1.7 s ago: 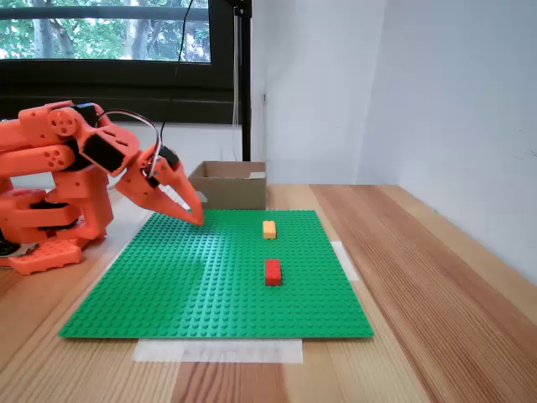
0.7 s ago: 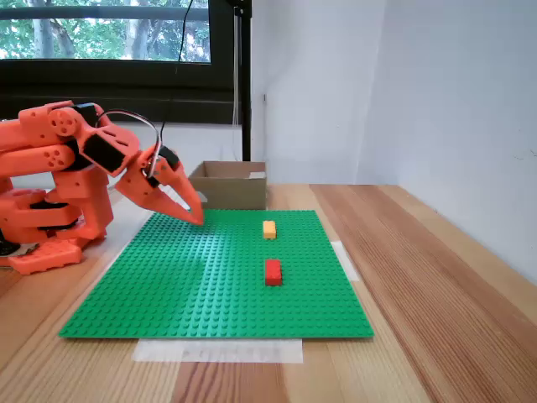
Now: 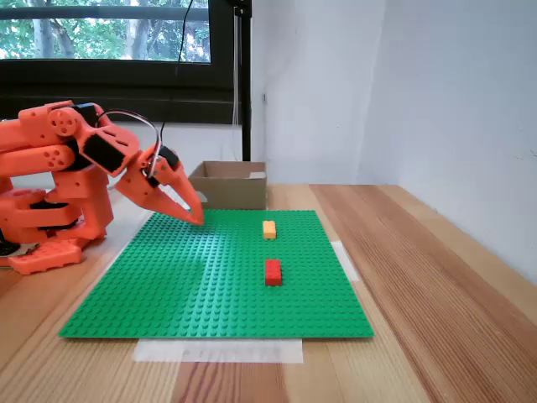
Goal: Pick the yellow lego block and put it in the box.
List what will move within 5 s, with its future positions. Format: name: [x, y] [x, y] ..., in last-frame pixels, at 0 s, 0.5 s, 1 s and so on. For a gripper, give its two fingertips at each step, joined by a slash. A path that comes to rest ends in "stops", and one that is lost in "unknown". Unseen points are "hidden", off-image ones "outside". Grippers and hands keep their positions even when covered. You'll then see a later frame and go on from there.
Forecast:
gripper: [201, 229]/[201, 229] [201, 229]/[201, 229] [201, 229]/[201, 229] [201, 229]/[201, 229] [201, 229]/[201, 229] [199, 223]/[199, 223] [204, 197]/[204, 197] [223, 183]/[223, 183] [242, 191]/[242, 191] [253, 203]/[259, 202] [256, 214]/[273, 212]

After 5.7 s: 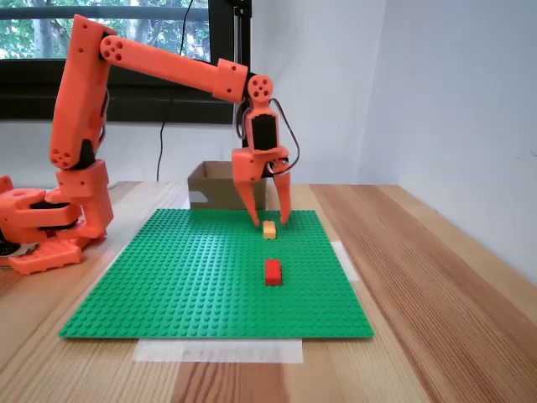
yellow lego block: [269, 229] [269, 229] [269, 229] [269, 230] [269, 230] [269, 217] [269, 194] [269, 172] [262, 138] [245, 119] [236, 128]
gripper: [260, 231]/[281, 230] [260, 234]/[281, 234] [258, 236]/[278, 235] [259, 238]/[278, 238] [263, 240]/[276, 240] [262, 240]/[271, 238] [269, 214]/[278, 211] [268, 184]/[277, 180] [260, 146]/[268, 142] [245, 126]/[252, 121] [233, 133]/[240, 129]

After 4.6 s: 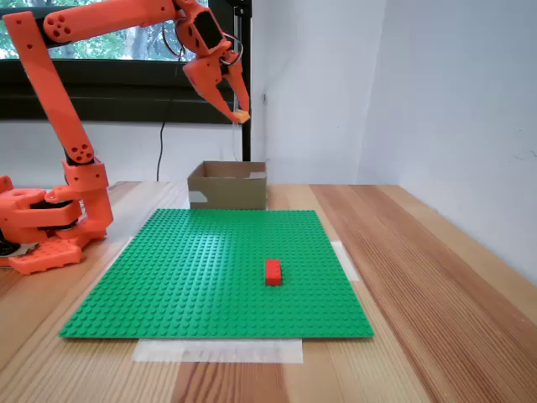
yellow lego block: [241, 116] [235, 131] [233, 151] [233, 172] hidden hidden hidden hidden hidden hidden hidden
gripper: [241, 124]/[248, 119] [234, 136]/[240, 132] [225, 164]/[232, 162] [232, 179]/[239, 177] [228, 192]/[234, 191] [228, 196]/[234, 194] [225, 193]/[239, 189] [240, 150]/[252, 143] [243, 136]/[250, 130] [218, 151]/[219, 150] [201, 188]/[202, 188]

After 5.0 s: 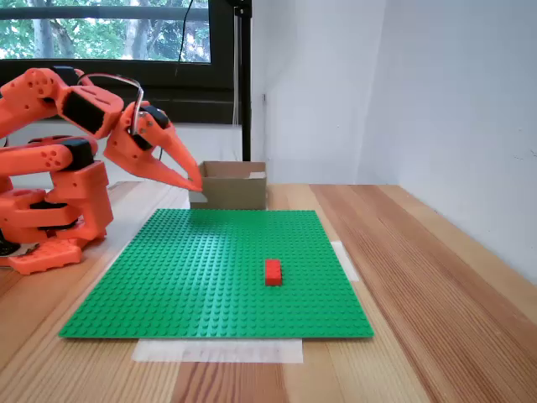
gripper: [201, 188]/[202, 188] [204, 222]/[204, 222] [206, 230]/[206, 230] stops

